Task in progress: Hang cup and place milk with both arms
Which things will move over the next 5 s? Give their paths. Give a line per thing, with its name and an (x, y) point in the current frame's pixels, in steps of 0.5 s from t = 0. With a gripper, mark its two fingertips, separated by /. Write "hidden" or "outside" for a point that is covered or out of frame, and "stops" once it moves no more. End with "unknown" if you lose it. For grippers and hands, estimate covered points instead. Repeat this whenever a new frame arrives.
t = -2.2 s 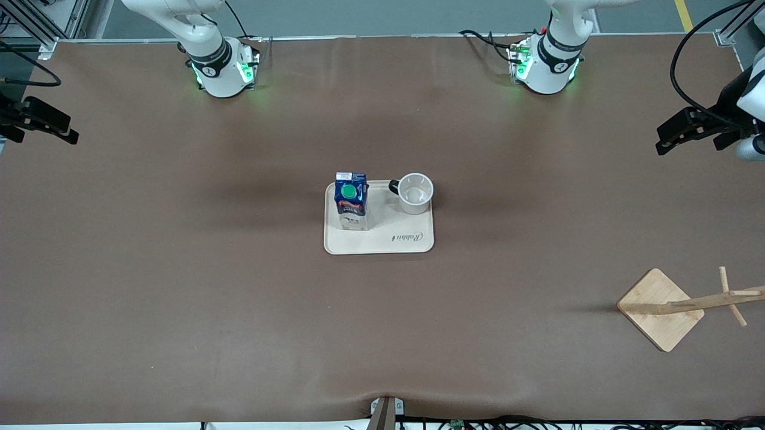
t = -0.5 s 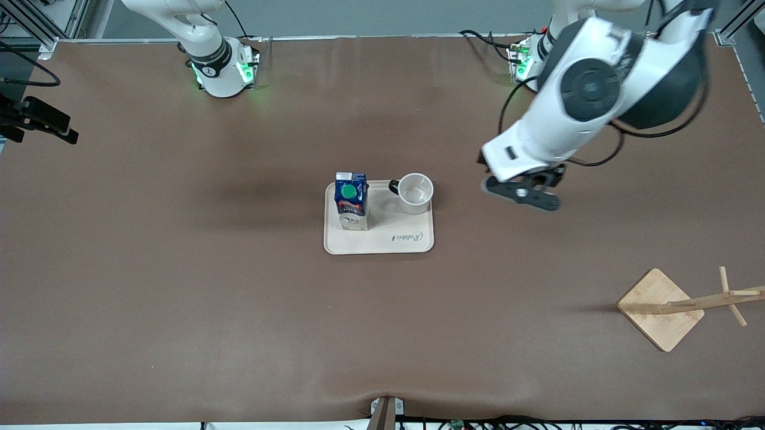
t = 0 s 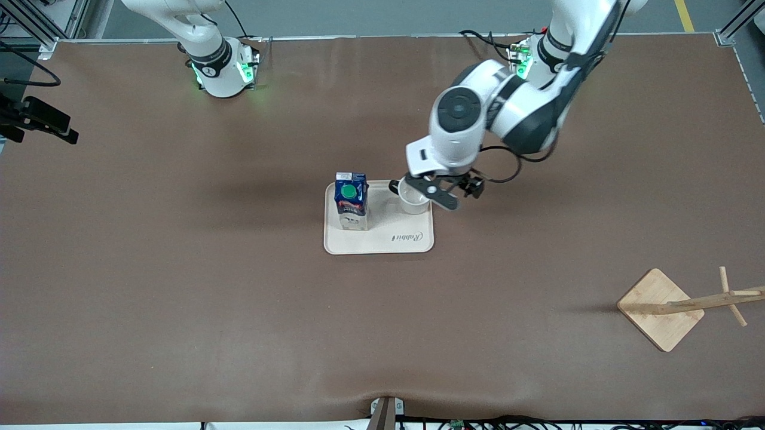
white smiley mug: (414, 192) (414, 192) (414, 192) (414, 192) (414, 192) (414, 192) (414, 192) (419, 194) (448, 202) (527, 220) (611, 237)
robot's left gripper: (436, 173)/(467, 192) (407, 188)/(428, 211) (411, 194)/(423, 218) (418, 197)/(425, 219) (417, 195)/(421, 215) (414, 200)/(416, 210) (416, 206)/(417, 208) (417, 211)/(417, 213) (458, 218)/(460, 220) (551, 231)/(553, 232) (635, 236)/(638, 237)

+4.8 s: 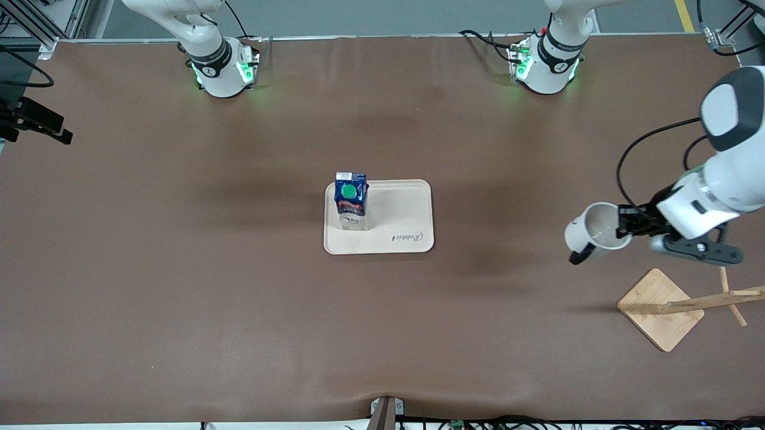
white smiley mug: (596, 231) (637, 251) (669, 270) (696, 281) (707, 278) (708, 272) (713, 267) (716, 265) (716, 279) (716, 298) (717, 302)
robot's left gripper: (617, 235)/(620, 235) (657, 247)/(660, 247) (682, 258)/(684, 256) (706, 268)/(707, 266) (716, 262)/(717, 260) (719, 257)/(720, 255) (723, 252)/(723, 250) (724, 250)/(725, 249) (722, 254)/(725, 248) (716, 264)/(727, 244) (706, 256)/(731, 238)
robot's right gripper: (19, 137)/(68, 139) (19, 137)/(68, 139) (18, 137)/(68, 139) (18, 137)/(68, 139) (18, 137)/(68, 139) (18, 137)/(68, 139) (18, 137)/(68, 139) (19, 137)/(68, 139) (29, 142)/(77, 144) (90, 185)/(132, 184) (106, 186)/(147, 183)

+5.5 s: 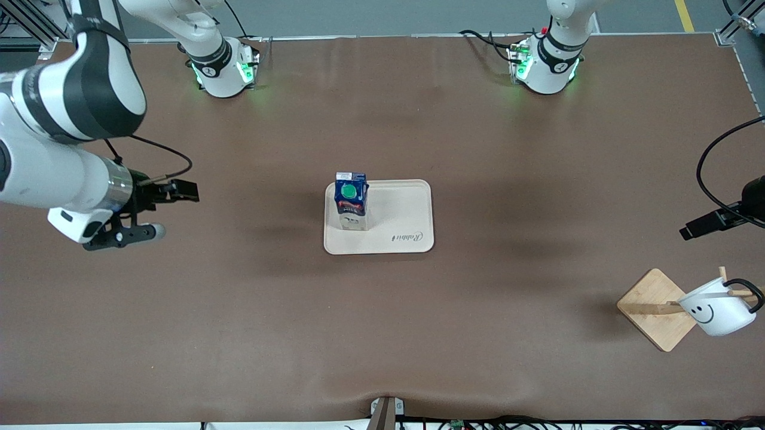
white smiley mug: (718, 307) (717, 303) (717, 301) (716, 299) (716, 300) (715, 294) stops
blue and white milk carton: (351, 201) (351, 201) (351, 201) (351, 201) (351, 201) (345, 199) (275, 198) (189, 205) (159, 204) (164, 202) (164, 199)
robot's left gripper: (685, 235)/(725, 222) (676, 223)/(721, 212) (663, 195)/(716, 187) (646, 170)/(699, 166) (641, 151)/(694, 146) (650, 141)/(702, 137) (658, 139)/(710, 137) (658, 140)/(710, 137) (658, 140)/(710, 137) (653, 143)/(706, 141) (652, 143)/(704, 141)
robot's right gripper: (156, 206)/(195, 198) (242, 218)/(281, 211) (315, 209)/(351, 207) (325, 199)/(360, 196) (332, 190)/(366, 187) (328, 188)/(355, 189) (253, 190)/(279, 193) (168, 196)/(195, 198) (128, 197)/(151, 196) (138, 193)/(160, 193) (131, 195)/(162, 192)

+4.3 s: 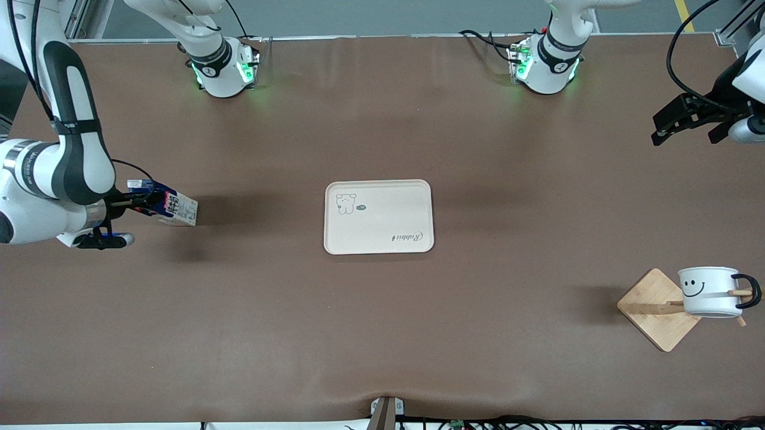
robot's right gripper: (137, 195)/(160, 194) (136, 193)/(161, 192) (119, 202)/(151, 198) (73, 220)/(110, 216) (27, 214)/(73, 206) (18, 197)/(68, 187) (20, 143)/(68, 140) (13, 133)/(63, 131) (17, 118)/(68, 116) (27, 120)/(79, 112) (28, 117)/(79, 105)

